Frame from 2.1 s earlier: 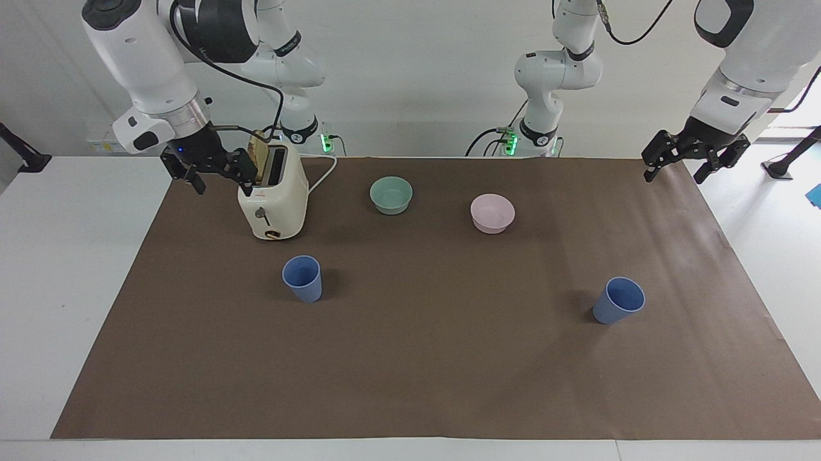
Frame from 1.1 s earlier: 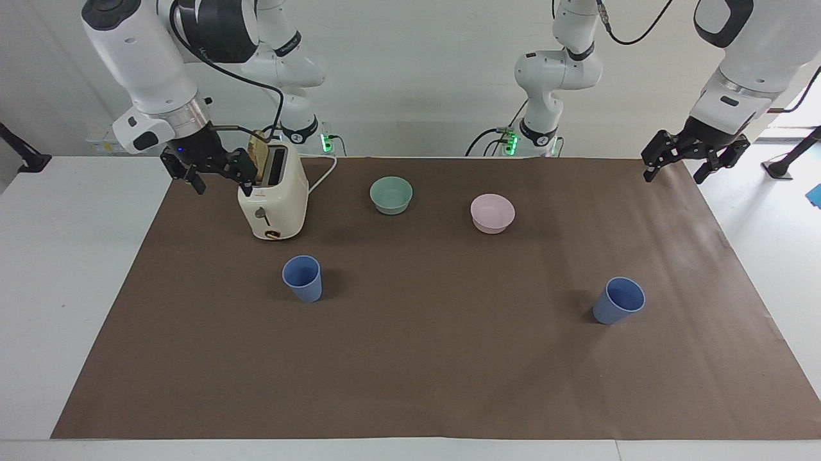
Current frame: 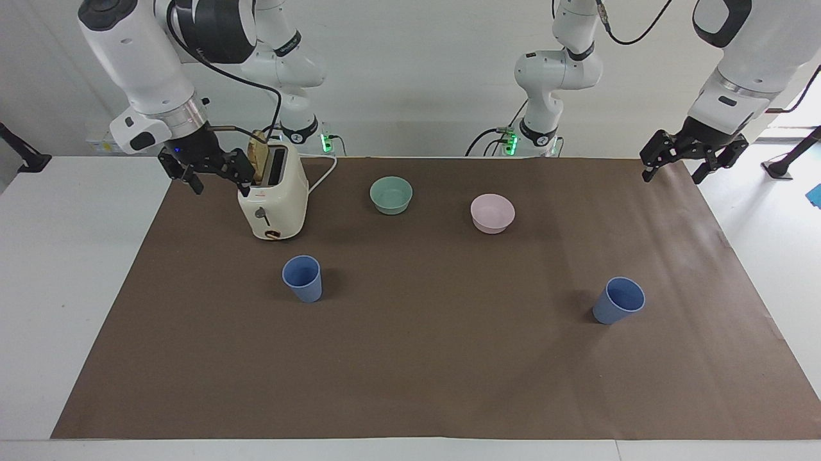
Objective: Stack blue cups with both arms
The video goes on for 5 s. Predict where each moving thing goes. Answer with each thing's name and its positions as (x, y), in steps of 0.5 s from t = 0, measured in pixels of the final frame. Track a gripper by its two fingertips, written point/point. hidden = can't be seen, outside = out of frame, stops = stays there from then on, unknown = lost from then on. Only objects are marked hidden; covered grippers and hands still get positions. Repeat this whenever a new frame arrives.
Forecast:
blue cup: (618, 300) (618, 300) (618, 300) (618, 300) (618, 300) (618, 300) (618, 300) (618, 300) (618, 300) (618, 300) (600, 297)
robot's left gripper: (648, 179)/(696, 180) (648, 179)/(695, 180) (648, 179)/(695, 180) (649, 179)/(696, 181) (652, 184)/(700, 185) (649, 206)/(696, 208) (648, 247)/(692, 248) (635, 276)/(675, 276) (629, 299)/(664, 299) (626, 303)/(648, 303) (635, 302)/(637, 302)

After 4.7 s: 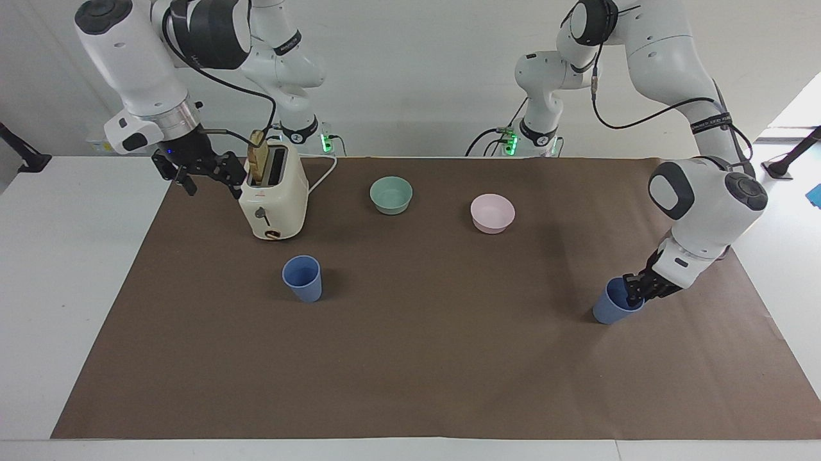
blue cup: (618, 300) (587, 295) (528, 286) (458, 274) (431, 266) stops
robot's left gripper: (631, 304)/(642, 304) (630, 299)/(632, 299) (545, 290)/(547, 290) (462, 276)/(463, 276) (441, 269)/(449, 269) (456, 259)/(492, 259) (540, 238)/(581, 239) (612, 209)/(659, 211) (641, 194)/(690, 197) (639, 187)/(686, 191) (638, 180)/(685, 184)
robot's right gripper: (195, 192)/(237, 196) (195, 192)/(237, 196) (195, 192)/(237, 196) (195, 192)/(237, 196) (191, 192)/(234, 196) (194, 200)/(236, 203) (222, 244)/(262, 246) (251, 268)/(289, 268) (269, 275)/(296, 274) (289, 276)/(291, 276) (309, 265)/(311, 265)

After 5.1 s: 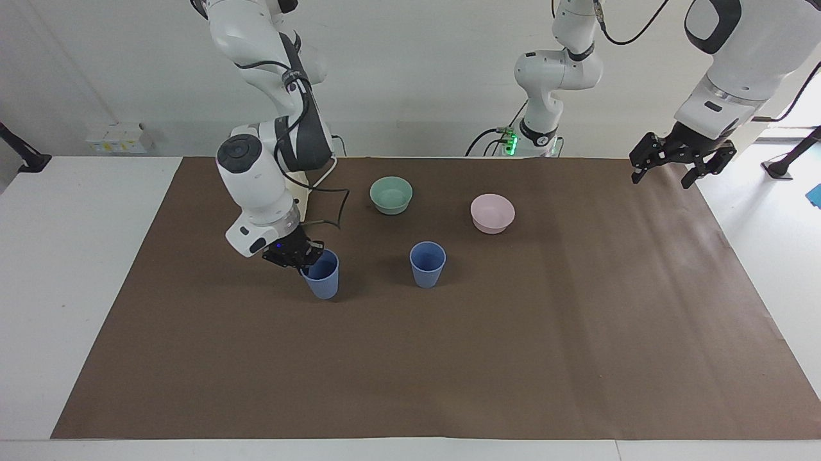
blue cup: (321, 273) (379, 251) (417, 243) (427, 243) (430, 245) (429, 246) (431, 256) stops
robot's right gripper: (313, 258)/(315, 258) (356, 246)/(358, 246) (397, 236)/(399, 236) (407, 238)/(408, 238) (410, 239)/(412, 239) (410, 240)/(412, 240) (413, 251)/(415, 251) (400, 250)/(429, 250) (333, 221)/(374, 225) (234, 185)/(280, 188) (208, 180)/(255, 182)

